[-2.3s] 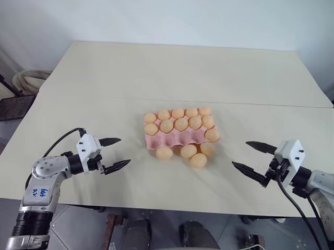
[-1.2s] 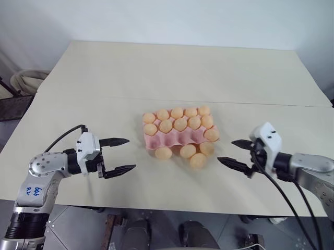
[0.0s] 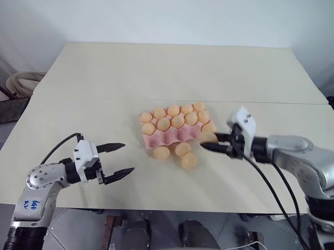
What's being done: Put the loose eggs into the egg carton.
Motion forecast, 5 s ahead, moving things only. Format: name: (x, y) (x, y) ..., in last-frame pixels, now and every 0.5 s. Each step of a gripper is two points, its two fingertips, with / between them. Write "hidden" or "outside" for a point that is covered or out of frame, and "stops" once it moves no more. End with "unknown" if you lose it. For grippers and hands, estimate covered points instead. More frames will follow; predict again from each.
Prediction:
tan egg: (208, 139) (196, 129) (195, 130) (197, 130) (199, 131) (200, 131) (196, 130) stops
tan egg: (189, 160) (194, 163) (197, 163) (196, 160) (197, 162) (198, 162) (194, 121) (182, 132) stops
left gripper: (125, 145)/(135, 168) (127, 142)/(137, 165) (130, 140)/(141, 162) (136, 137)/(144, 160) (134, 140)/(143, 163) (131, 142)/(140, 165) (131, 140)/(141, 162) (128, 139)/(139, 160) (129, 135)/(140, 157) (129, 135)/(140, 157) (127, 139)/(138, 160)
right gripper: (211, 133)/(200, 144) (199, 122)/(188, 134) (213, 129)/(203, 143) (224, 145)/(217, 164) (206, 154)/(202, 173) (199, 155)/(195, 168) (196, 114)/(188, 126) (183, 124)/(175, 142) (202, 133)/(193, 153) (204, 139)/(195, 159) (189, 142)/(181, 156)

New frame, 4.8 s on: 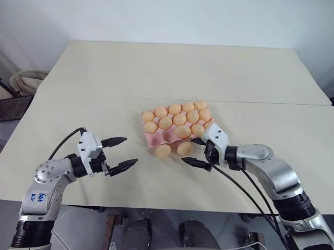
tan egg: (185, 148) (179, 145) (167, 126) (167, 133) (167, 133) (167, 133) (168, 132) (166, 131) (166, 131) (171, 131) (173, 128)
pink egg carton: (179, 126) (178, 126) (178, 125) (179, 125) (178, 125) (178, 125) (180, 124) (178, 124) (178, 124) (183, 124) (185, 121)
left gripper: (127, 139)/(138, 159) (127, 139)/(138, 160) (125, 138)/(137, 158) (124, 136)/(136, 157) (124, 136)/(134, 157) (120, 139)/(131, 159) (120, 143)/(130, 163) (119, 142)/(130, 163) (122, 142)/(133, 163) (138, 143)/(149, 163) (158, 140)/(171, 154)
right gripper: (190, 141)/(181, 158) (184, 139)/(178, 148) (173, 120)/(166, 131) (185, 129)/(177, 147) (227, 136)/(217, 156) (199, 138)/(190, 160) (170, 145)/(160, 161) (168, 149)/(161, 161) (173, 152)/(167, 163) (197, 152)/(191, 174) (208, 157)/(202, 181)

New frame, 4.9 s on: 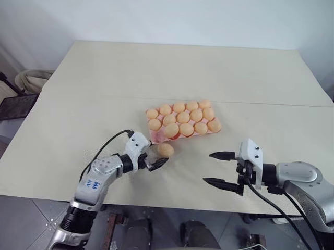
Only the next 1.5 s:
tan egg: (201, 128) (205, 127) (209, 126) (210, 126)
tan egg: (186, 130) (191, 127) (194, 126) (196, 126)
tan egg: (171, 130) (176, 127) (179, 125) (181, 124)
tan egg: (165, 150) (162, 137) (158, 126) (163, 119)
pink egg carton: (183, 123) (188, 121) (192, 120) (194, 119)
left gripper: (155, 143)/(169, 158) (157, 132)/(169, 144) (155, 121)/(165, 131) (160, 115)/(170, 124)
right gripper: (209, 155)/(202, 179) (207, 159)/(202, 184) (207, 161)/(202, 187) (207, 162)/(201, 187)

